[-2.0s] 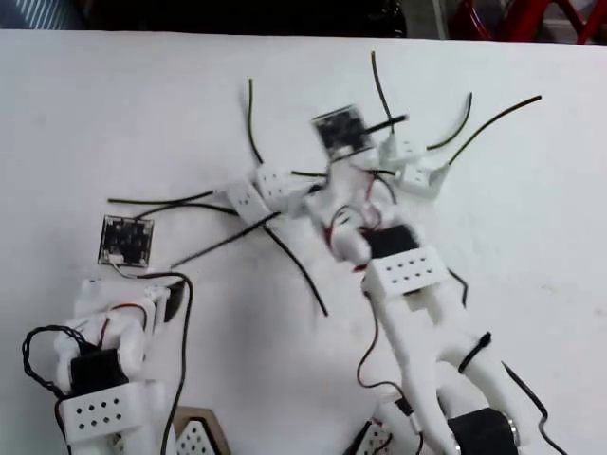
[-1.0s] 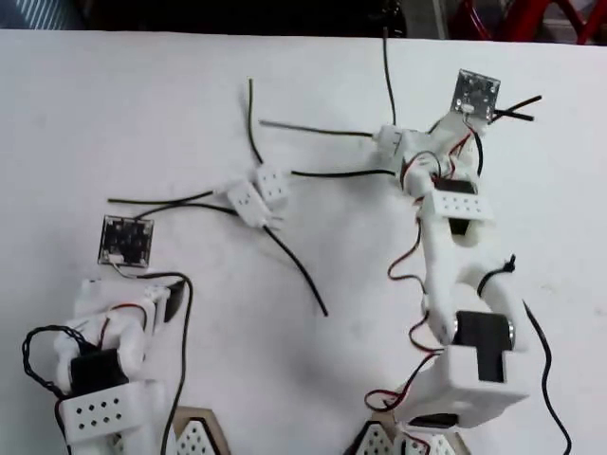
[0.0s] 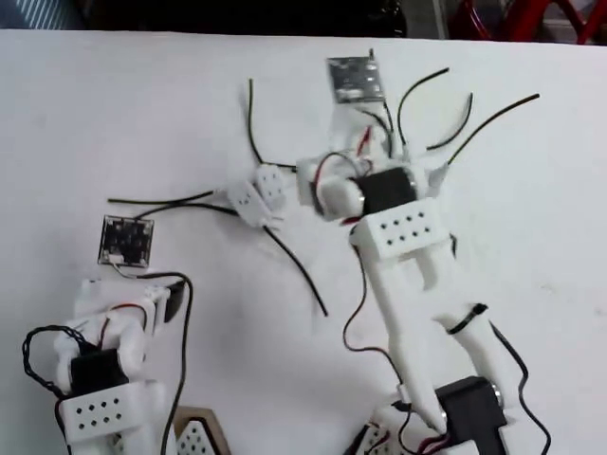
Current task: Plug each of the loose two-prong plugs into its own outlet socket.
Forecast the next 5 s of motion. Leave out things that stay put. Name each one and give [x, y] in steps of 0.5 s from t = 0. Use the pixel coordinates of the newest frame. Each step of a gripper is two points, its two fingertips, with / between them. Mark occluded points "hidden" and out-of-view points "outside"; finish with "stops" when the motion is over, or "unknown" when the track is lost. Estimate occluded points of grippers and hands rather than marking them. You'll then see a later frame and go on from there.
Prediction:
white outlet socket with cord: [249, 205] [245, 206] [237, 212] [204, 247] [194, 248] stops
white two-prong plug with cord: [259, 217] hidden [254, 216] hidden hidden hidden [238, 221] [263, 222] [272, 238] stops
white two-prong plug with cord: [231, 190] [231, 190] [231, 190] [231, 190] [231, 190] [231, 190] hidden [232, 166] stops
right gripper: [327, 171]/[362, 161] [254, 206]/[283, 189] [244, 214]/[271, 196] [218, 239]/[242, 219] [236, 227]/[260, 205] [230, 225]/[252, 205] [232, 227]/[249, 211] [256, 227]/[274, 216] [265, 242]/[283, 232] stops

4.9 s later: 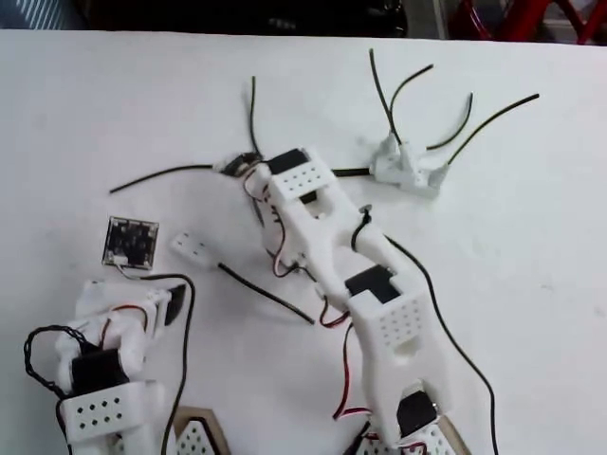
white two-prong plug with cord: [273, 242] [271, 235] [276, 228] [254, 251] [241, 271] [240, 270] [271, 243] [294, 227] [296, 227] stops
left gripper: [184, 285]/[158, 284] [184, 285]/[158, 284] [184, 285]/[158, 284] [193, 255]/[143, 261] [210, 226]/[133, 239] [235, 251]/[159, 248] [225, 270]/[154, 257] [217, 266]/[152, 246] [215, 261]/[165, 235] [207, 265]/[178, 233] [199, 268]/[192, 230]
right gripper: [266, 246]/[284, 236] [263, 239]/[282, 227] [267, 235]/[285, 223] [244, 256]/[263, 245] [231, 274]/[250, 263] [229, 277]/[245, 263] [257, 242]/[274, 233] [277, 220]/[295, 214] [279, 219]/[296, 214] [281, 218]/[298, 213] [283, 216]/[299, 212]

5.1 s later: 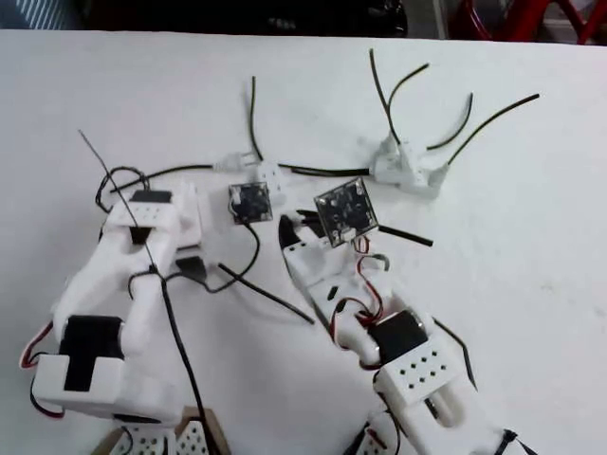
white two-prong plug with cord: [407, 163] [407, 163] [407, 163] [407, 163] [407, 163] [407, 163] [407, 163] [407, 163] [407, 163] [407, 163] [410, 151]
white outlet socket with cord: [194, 248] [215, 239] [235, 230] [245, 238] [251, 240] [254, 240] [254, 240] [250, 238] [262, 244] [307, 229] [334, 220]
white two-prong plug with cord: [301, 226] [301, 226] [301, 226] [276, 240] [250, 255] [237, 251] [235, 242] [233, 240] hidden hidden hidden
left gripper: [197, 269]/[194, 229] [219, 256]/[210, 225] [240, 243]/[225, 221] [221, 257]/[181, 238] [191, 262]/[136, 258] [174, 264]/[114, 267] [169, 265]/[109, 268] stops
right gripper: [284, 216]/[300, 211] [284, 216]/[300, 211] [284, 216]/[300, 211] [260, 240]/[277, 230] [236, 265]/[253, 249] [222, 261]/[240, 245] [218, 246]/[238, 232] [214, 246]/[235, 230] [238, 256]/[256, 238] [274, 235]/[293, 220] [321, 211]/[343, 200]

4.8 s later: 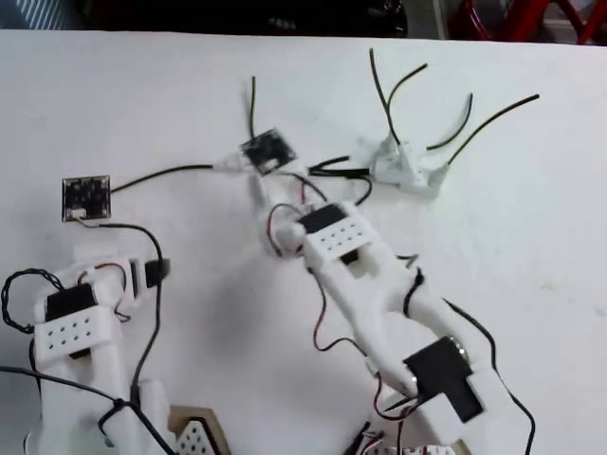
white outlet socket with cord: [392, 169] [400, 154] stops
white two-prong plug with cord: [407, 163] [414, 133] stops
white outlet socket with cord: [334, 220] hidden hidden hidden [336, 200] [335, 201] [332, 200] hidden hidden hidden hidden
white two-prong plug with cord: [232, 163] [232, 163] hidden hidden hidden [220, 177] [224, 199] [229, 182] [233, 165] [260, 205] [286, 246]
white outlet socket with cord: [404, 152] [408, 137] stops
white two-prong plug with cord: [390, 146] [393, 128] stops
right gripper: [295, 223]/[316, 209] [359, 192]/[384, 186] [310, 190]/[334, 178] [261, 187]/[285, 170] [220, 185]/[242, 164] [217, 188]/[230, 171] [219, 206]/[232, 190] [224, 191]/[238, 173] [229, 175]/[244, 157] [255, 215]/[270, 198] [280, 254]/[297, 238]

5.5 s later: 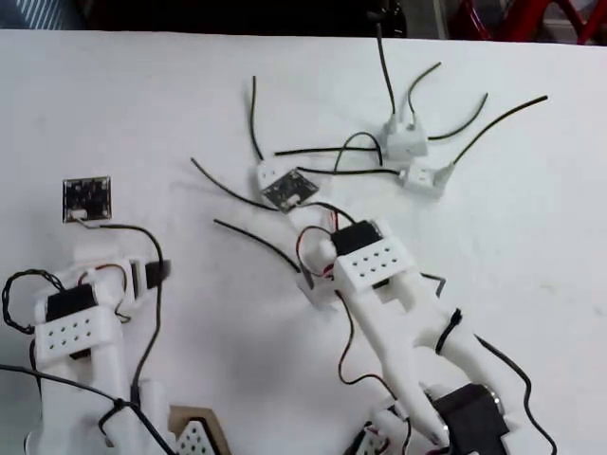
white two-prong plug with cord: [313, 286] [312, 289] [311, 291] [317, 290] [324, 288] [323, 287] [322, 285] [291, 278] [232, 270] [234, 273] [242, 276]
left gripper: [170, 268]/[110, 271] [170, 268]/[110, 271] [170, 268]/[110, 271] [170, 268]/[110, 271] [170, 268]/[110, 271] [170, 268]/[110, 271] [170, 268]/[110, 271] [174, 267]/[114, 269] [190, 262]/[130, 260] [224, 258]/[163, 244] [243, 275]/[182, 255]
right gripper: [306, 293]/[323, 279] [305, 297]/[323, 281] [304, 299]/[323, 283] [309, 296]/[326, 284] [315, 293]/[332, 282] [314, 293]/[331, 282] [314, 291]/[331, 279] [285, 288]/[302, 273] [231, 287]/[246, 269] [232, 288]/[247, 270] [236, 283]/[252, 267]

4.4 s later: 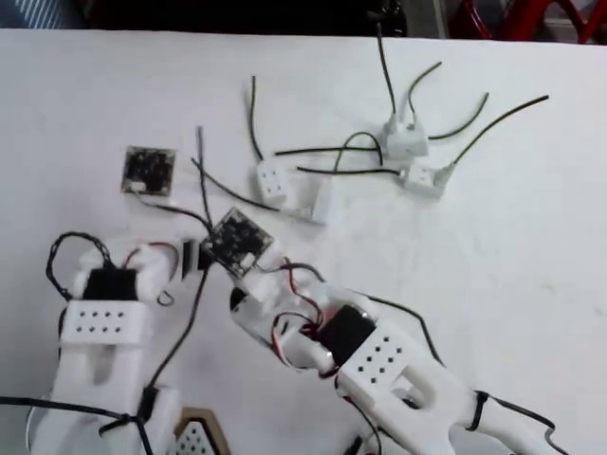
white two-prong plug with cord: [232, 273] [240, 275] [268, 259] [326, 216] [362, 191] [364, 190] [364, 190] [364, 190] [364, 190] [355, 196] [317, 221]
white outlet socket with cord: [271, 185] [271, 185] [271, 185] [271, 185] [271, 185] [271, 185] [263, 182] [250, 196] [237, 221] [227, 264] [226, 273]
left gripper: [220, 254]/[159, 242] [239, 272]/[178, 253] [246, 269]/[185, 252] [250, 229]/[190, 220] [278, 197]/[226, 186] [289, 191]/[246, 181] [277, 188]/[247, 178] [262, 205]/[239, 191] [248, 235]/[227, 214] [251, 283]/[216, 252] [229, 293]/[185, 272]
right gripper: [231, 289]/[247, 270] [236, 284]/[251, 267] [259, 261]/[275, 249] [312, 213]/[332, 208] [350, 182]/[370, 182] [353, 180]/[373, 180] [353, 180]/[373, 180] [353, 180]/[373, 180] [353, 180]/[373, 180] [344, 187]/[363, 187] [306, 217]/[325, 213]

